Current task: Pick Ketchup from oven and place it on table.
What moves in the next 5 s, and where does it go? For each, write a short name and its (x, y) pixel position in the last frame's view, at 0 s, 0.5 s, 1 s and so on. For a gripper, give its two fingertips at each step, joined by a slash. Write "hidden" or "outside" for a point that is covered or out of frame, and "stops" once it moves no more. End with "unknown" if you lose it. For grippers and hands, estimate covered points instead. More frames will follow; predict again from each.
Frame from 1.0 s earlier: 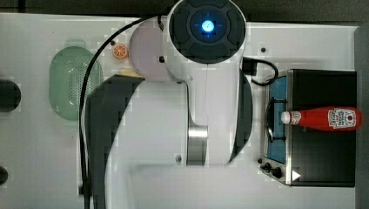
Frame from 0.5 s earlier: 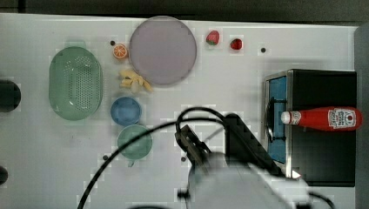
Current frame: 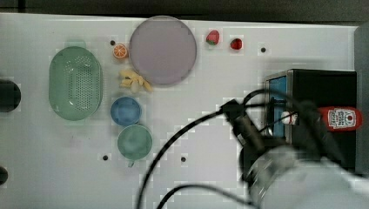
red ketchup bottle: (325, 118) (325, 118) (325, 118) (325, 118) (326, 117) (328, 118) (333, 113) (325, 104) (268, 76) (201, 96) (182, 118)
gripper: (257, 153)/(234, 112) (293, 149)/(284, 113) (325, 153)/(321, 119) (344, 133)/(343, 102) (341, 132)/(342, 103) (334, 135)/(335, 113) (340, 130)/(341, 110) (342, 118)/(339, 94) (281, 94)/(268, 67) (202, 93)/(187, 75) (181, 116)/(169, 101)

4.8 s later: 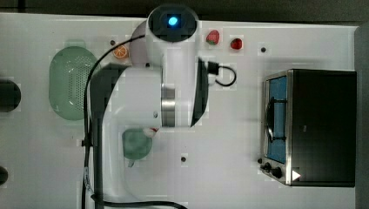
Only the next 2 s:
red ketchup bottle: (180, 111) (186, 128) hidden hidden hidden
gripper: (182, 103)/(167, 87) (191, 125)/(180, 109) (200, 129)/(189, 111) (201, 131)/(189, 111) (203, 95)/(185, 65)

